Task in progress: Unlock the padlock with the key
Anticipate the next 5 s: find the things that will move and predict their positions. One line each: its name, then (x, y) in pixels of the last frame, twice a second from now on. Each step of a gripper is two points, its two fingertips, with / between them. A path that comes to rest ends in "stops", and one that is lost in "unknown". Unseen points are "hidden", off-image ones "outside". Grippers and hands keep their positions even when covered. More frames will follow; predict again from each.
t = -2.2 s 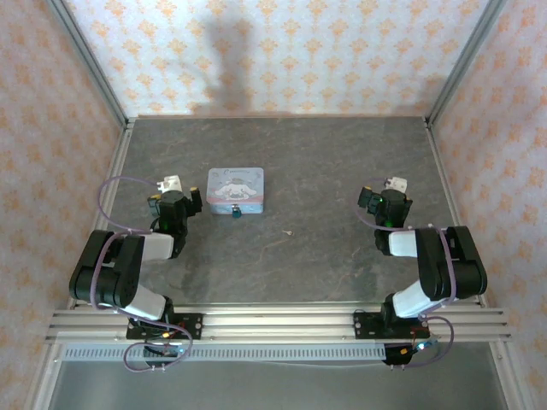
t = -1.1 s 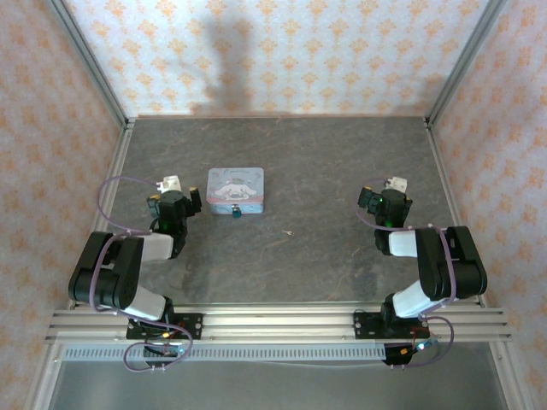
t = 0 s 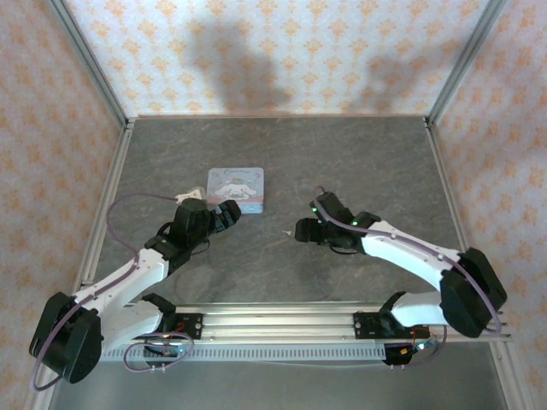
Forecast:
small silver key: (288, 232) hidden hidden hidden hidden hidden (297, 212) (304, 200) (297, 203) hidden hidden
robot's left gripper: (210, 217)/(234, 206) (219, 217)/(243, 207) (219, 216)/(244, 206) (219, 215)/(244, 205) (219, 215)/(244, 205) (224, 215)/(247, 205) (259, 201)/(276, 194) (269, 202)/(278, 185) (291, 214)/(297, 195) (294, 208)/(296, 199) (294, 202)/(294, 202)
robot's right gripper: (301, 231)/(323, 234) (288, 233)/(303, 234) (289, 235)/(299, 236) (288, 233)/(296, 233) (293, 234)/(295, 234) (296, 232)/(296, 232) (293, 210)/(293, 210) (312, 201)/(312, 200) (306, 200)/(307, 200) (302, 205)/(302, 205) (301, 207)/(301, 207)

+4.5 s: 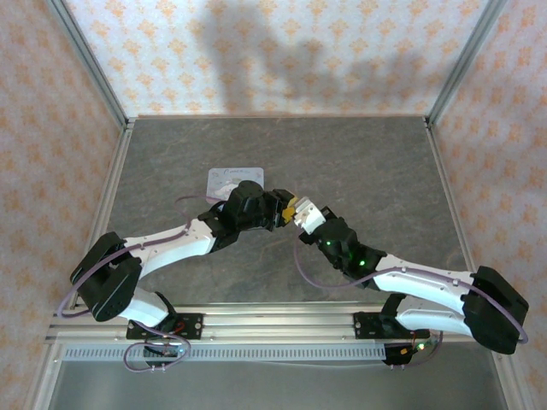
small silver key: hidden hidden hidden (294, 196) (291, 194) (290, 193) (289, 192) (292, 193) (307, 197) hidden hidden
robot's left gripper: (294, 208)/(296, 199) (294, 202)/(294, 202) (291, 196)/(291, 196) (293, 184)/(293, 184) (290, 181)/(290, 181) (292, 179)/(292, 179) (293, 179)/(293, 179) (291, 179)/(292, 179) (247, 174)/(268, 172) (240, 184)/(265, 187) (253, 186)/(277, 191)
robot's right gripper: (302, 205)/(302, 205) (301, 207)/(301, 207) (304, 208)/(320, 197) (302, 193)/(312, 190) (295, 194)/(297, 191) (290, 193)/(290, 192) (290, 191)/(290, 191) (291, 191)/(291, 191) (307, 197)/(307, 197) (332, 209)/(332, 209) (335, 209)/(335, 209)

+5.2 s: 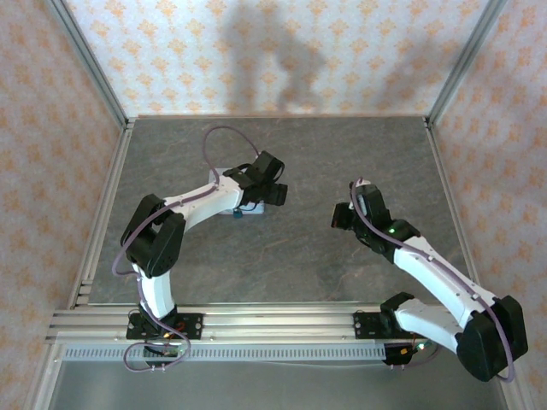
light blue cartoon tin box: (237, 190) (253, 197) (264, 202) (269, 204) (270, 204) stops
small teal padlock: (238, 212) (249, 218) hidden hidden (259, 224) (259, 223) (259, 222) hidden hidden hidden hidden
robot's left gripper: (255, 188)/(279, 194) (270, 199)/(294, 207) (284, 210)/(308, 220) (244, 187)/(273, 191) (221, 213)/(249, 220) (236, 218)/(257, 222) (248, 219)/(262, 224) (252, 219)/(264, 224) (256, 221)/(267, 225) (260, 220)/(268, 224) (262, 221)/(267, 224)
robot's right gripper: (338, 209)/(338, 209) (344, 207)/(344, 207) (346, 207)/(346, 207) (320, 205)/(320, 205) (291, 195)/(291, 195) (288, 195)/(288, 195) stops

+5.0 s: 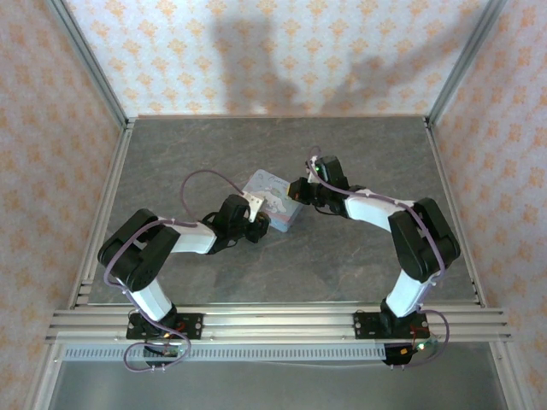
small silver key: (288, 189) (301, 191) (294, 203) (288, 215) (286, 213) (286, 208) (288, 202) (279, 192) (276, 188) (276, 188) (269, 178)
light blue cartoon tin box: (271, 200) (274, 198) (275, 193) (276, 188) (274, 187) (273, 187) (271, 190) stops
small teal padlock: hidden hidden hidden (275, 196) (273, 197) (272, 200) (267, 207) (261, 207) stops
robot's left gripper: (262, 221)/(267, 224) (265, 217)/(269, 218) (271, 209)/(275, 209) (275, 205)/(275, 205) (274, 206)/(274, 206) (273, 208)/(273, 208) (265, 215)/(265, 215) (259, 218)/(259, 218) (252, 216)/(258, 215) (243, 214)/(258, 215) (245, 209)/(261, 211)
robot's right gripper: (289, 192)/(289, 192) (303, 193)/(304, 193) (294, 220)/(294, 220) (292, 217)/(292, 217) (290, 216)/(290, 216) (289, 210)/(289, 210) (292, 205)/(292, 205) (278, 190)/(278, 190) (278, 191)/(278, 191) (278, 191)/(278, 191) (272, 182)/(273, 182)

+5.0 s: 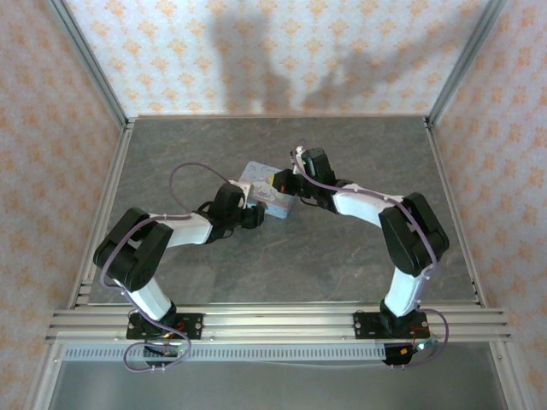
small silver key: (269, 178) (264, 179) (263, 186) (265, 190) (266, 190) (266, 190) (268, 190) (270, 191) (273, 192) (278, 197) (287, 205)
light blue cartoon tin box: (268, 190) (267, 191) (268, 197) (270, 201) (270, 202) (271, 201) (272, 201) (274, 201) (276, 201) (282, 201) (292, 201)
small teal padlock: (260, 208) (259, 210) (257, 216) (257, 220) hidden hidden hidden hidden hidden hidden hidden
robot's left gripper: (245, 209)/(260, 212) (242, 210)/(258, 213) (237, 216)/(253, 219) (241, 221)/(256, 226) (251, 218)/(264, 223) (258, 220)/(265, 223) (261, 220)/(268, 222) (262, 220)/(269, 222) (264, 221)/(270, 222) (269, 216)/(275, 216) (272, 213)/(278, 211)
robot's right gripper: (272, 181)/(272, 181) (264, 181)/(264, 181) (266, 194)/(266, 194) (268, 194)/(268, 194) (268, 194)/(268, 194) (268, 194)/(268, 194) (270, 193)/(270, 193) (270, 193)/(270, 193) (271, 192)/(271, 192) (289, 200)/(289, 200) (293, 215)/(293, 215)

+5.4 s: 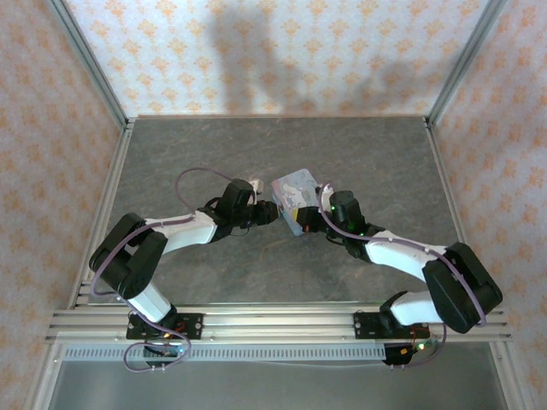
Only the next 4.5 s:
small silver key: (293, 211) (301, 208) (310, 206) (311, 203) (307, 199) (303, 196) stops
light blue cartoon tin box: (299, 202) (301, 202) (302, 202) (299, 203) (293, 205) (286, 207) stops
small teal padlock: (279, 210) (281, 212) (282, 214) hidden hidden hidden (273, 226) (273, 226) hidden hidden
robot's left gripper: (272, 213)/(278, 211) (254, 205)/(270, 203) (262, 181)/(284, 181) (259, 187)/(281, 188) (247, 201)/(269, 202) (253, 216)/(276, 222) (262, 226)/(282, 235) (266, 227)/(282, 235) (272, 227)/(284, 232) (275, 228)/(285, 232)
robot's right gripper: (296, 212)/(296, 212) (302, 197)/(302, 197) (313, 202)/(313, 202) (315, 201)/(315, 201) (311, 198)/(311, 198) (305, 199)/(305, 199) (303, 197)/(303, 197) stops

